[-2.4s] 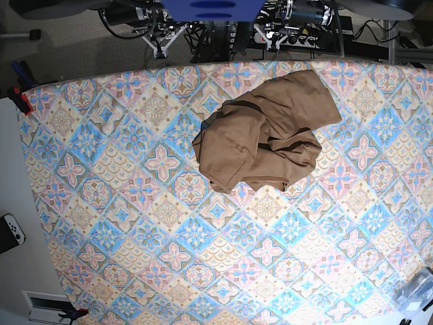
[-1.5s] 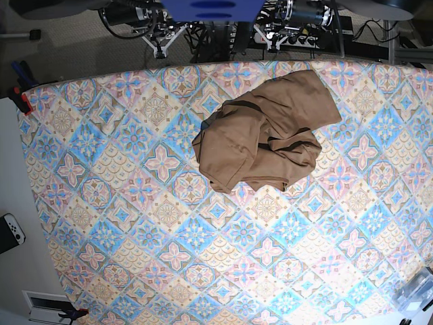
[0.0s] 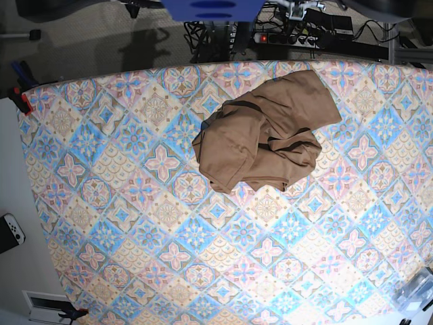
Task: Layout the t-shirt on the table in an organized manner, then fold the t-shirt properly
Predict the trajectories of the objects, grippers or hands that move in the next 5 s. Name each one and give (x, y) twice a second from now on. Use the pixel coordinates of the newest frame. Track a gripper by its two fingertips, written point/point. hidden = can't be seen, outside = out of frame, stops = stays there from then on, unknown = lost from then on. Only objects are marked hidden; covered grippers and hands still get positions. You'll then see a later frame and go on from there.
robot's left gripper: (287, 36)/(287, 36) (295, 50)/(295, 50) (300, 93)/(300, 93) (334, 128)/(334, 128) (334, 127)/(326, 126) (335, 125)/(320, 122) (335, 124)/(320, 122) (335, 123)/(320, 121) (333, 115)/(318, 113) stops
robot's right gripper: (135, 16)/(135, 16) (116, 31)/(116, 31) (109, 49)/(109, 49) (149, 72)/(140, 73) (204, 103)/(192, 109) (230, 121)/(219, 129) (232, 92)/(223, 100) (235, 109)/(225, 118) (242, 119)/(231, 128) (239, 122)/(219, 139) (239, 105)/(222, 122)

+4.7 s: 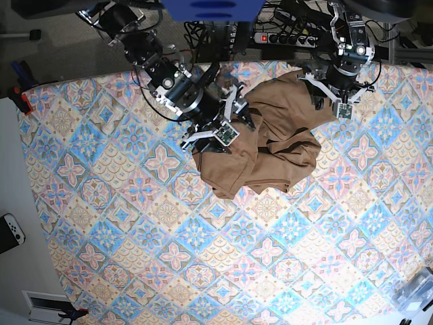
brown t-shirt: (265, 135) (266, 134) (265, 137) (225, 149) (202, 142) (199, 142) (196, 143) (196, 143) (194, 144) (193, 146) (169, 177)
robot's left gripper: (332, 115)/(318, 113) (332, 115)/(318, 113) (332, 115)/(318, 113) (333, 112)/(319, 110) (333, 114)/(318, 112) (335, 138)/(320, 135) (336, 169)/(321, 166) (294, 200)/(283, 189) (252, 188)/(244, 177) (228, 178)/(227, 176) (178, 262)/(177, 260)
robot's right gripper: (240, 127)/(220, 144) (234, 109)/(226, 118) (208, 161)/(207, 162) (126, 188)/(124, 188) (114, 170)/(113, 169) (116, 168)/(102, 161) (100, 164)/(86, 156) (121, 156)/(107, 150) (122, 146)/(108, 139) (122, 146)/(108, 140) (123, 135)/(109, 128)

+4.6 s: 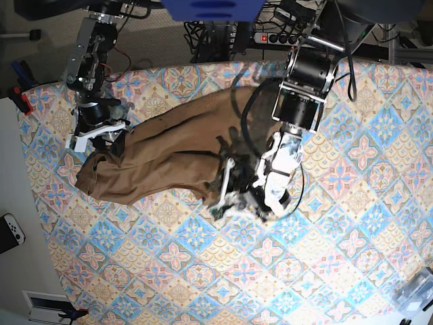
brown t-shirt: (192, 146) (164, 185) (141, 215) (144, 216) (146, 217) (147, 217) (150, 217) (151, 198) (148, 186) (145, 181) (144, 180)
robot's left gripper: (223, 188)/(223, 187) (166, 272)/(165, 270) (187, 269)/(168, 254) (253, 209)/(234, 194) (271, 187)/(252, 174) (272, 186)/(252, 173) (271, 186)/(252, 173) (269, 187)/(250, 174) (205, 218)/(192, 200) (189, 215)/(177, 200) (167, 229)/(166, 228)
robot's right gripper: (122, 146)/(108, 140) (122, 137)/(108, 131) (122, 134)/(108, 128) (110, 155)/(96, 149) (102, 151)/(88, 145) (116, 153)/(101, 150) (108, 159)/(107, 159) (106, 129)/(104, 129) (126, 127)/(124, 127) (124, 126)/(123, 126) (132, 115)/(131, 115)

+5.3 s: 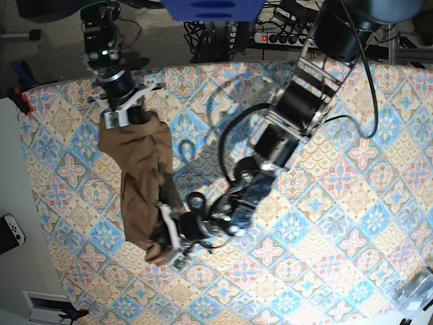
brown t-shirt: (143, 181) (161, 178) (157, 176) stops
robot's left gripper: (150, 240)/(149, 239) (118, 218)/(118, 218) (99, 181)/(91, 158) (135, 245)/(120, 228) (195, 237)/(178, 227) (197, 213)/(180, 203) (206, 220)/(189, 211) (200, 214)/(200, 214) (181, 228)/(173, 224) (192, 216)/(177, 207) (187, 208)/(187, 208)
robot's right gripper: (140, 114)/(138, 115) (189, 90)/(188, 91) (190, 90)/(188, 91) (189, 91)/(187, 91) (183, 94)/(181, 94) (180, 95)/(179, 95) stops

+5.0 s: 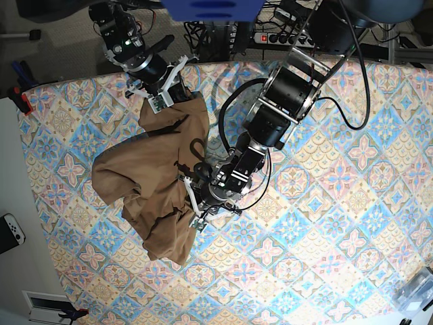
brown t-shirt: (155, 173) (166, 172) (177, 172) (189, 171) (189, 171) (189, 171) (195, 168) (206, 163) (210, 161) stops
robot's left gripper: (187, 208)/(187, 208) (204, 195)/(203, 195) (255, 135)/(255, 135) (249, 185)/(232, 176) (249, 198)/(234, 190) (242, 189)/(228, 183) (236, 195)/(235, 195) (286, 166)/(284, 165) (285, 162)/(283, 162) (292, 150)/(289, 150) (296, 156)/(286, 153)
robot's right gripper: (177, 94)/(176, 95) (142, 111)/(140, 111) (129, 113)/(128, 113) (130, 113)/(128, 114) (130, 113)/(128, 113) (130, 113)/(128, 113) (130, 113)/(129, 113) (130, 113)/(128, 113) (140, 111)/(139, 111) stops

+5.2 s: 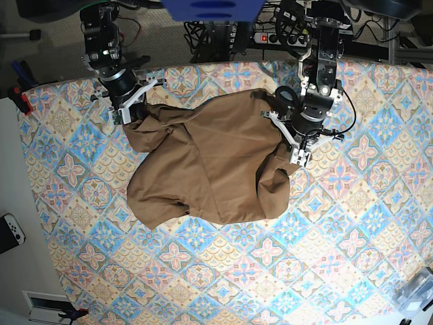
brown t-shirt: (211, 160) (211, 160) (211, 160) (211, 160) (213, 157) (218, 153) (206, 179) (194, 238) (175, 282) (184, 262) (194, 240)
robot's left gripper: (292, 156)/(291, 156) (300, 153)/(286, 150) (299, 162)/(282, 158) (285, 152)/(284, 152) (289, 149)/(288, 149) (310, 89)/(309, 89) (311, 207)/(310, 207) (315, 291)/(314, 290) outside (337, 302)/(336, 302) (336, 196)/(336, 196)
robot's right gripper: (140, 110)/(139, 110) (140, 111)/(139, 111) (140, 111)/(139, 111) (140, 111)/(139, 111) (140, 111)/(138, 111) (124, 114)/(123, 114) (104, 173)/(103, 173) (71, 243)/(70, 242) (45, 289)/(43, 288) (63, 280)/(61, 280) (118, 184)/(117, 184)

